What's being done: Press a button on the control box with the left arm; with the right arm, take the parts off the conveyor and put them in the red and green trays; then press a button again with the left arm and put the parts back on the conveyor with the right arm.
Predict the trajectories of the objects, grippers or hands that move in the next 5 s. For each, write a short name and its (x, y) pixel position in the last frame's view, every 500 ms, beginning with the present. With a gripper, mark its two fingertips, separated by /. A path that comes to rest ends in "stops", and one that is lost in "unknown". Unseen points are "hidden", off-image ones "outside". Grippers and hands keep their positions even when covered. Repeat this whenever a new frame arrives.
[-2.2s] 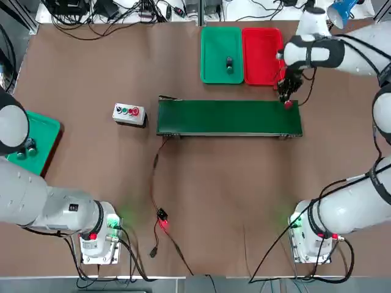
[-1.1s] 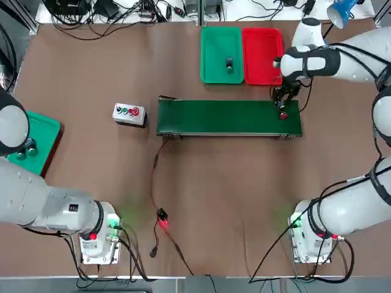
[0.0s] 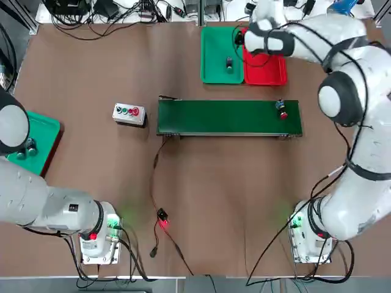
green push button: (230, 65) hidden hidden hidden hidden hidden hidden hidden hidden hidden (214, 82)
right gripper: (246, 57)/(258, 56) (239, 61)/(251, 60) (232, 64)/(243, 63) (228, 66)/(238, 65) (227, 66)/(237, 65) (227, 66)/(235, 65) (226, 66)/(234, 65) (226, 65)/(234, 64) (225, 65)/(233, 65) (218, 73)/(226, 73) (211, 82)/(219, 81)

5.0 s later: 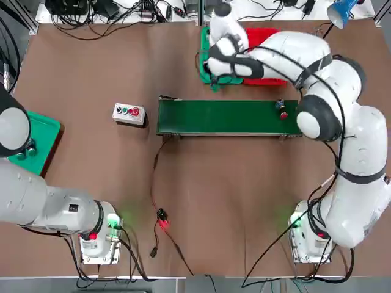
green push button: (214, 82) (207, 95) (196, 98) (198, 101) (200, 105) (201, 107) stops
right gripper: (211, 82)/(219, 81) (203, 93)/(211, 93) (192, 96)/(200, 96) (194, 100)/(202, 100) (196, 104)/(204, 103) (197, 107)/(205, 106) (197, 109)/(208, 108) (202, 81)/(213, 81) (238, 28)/(250, 27) outside outside

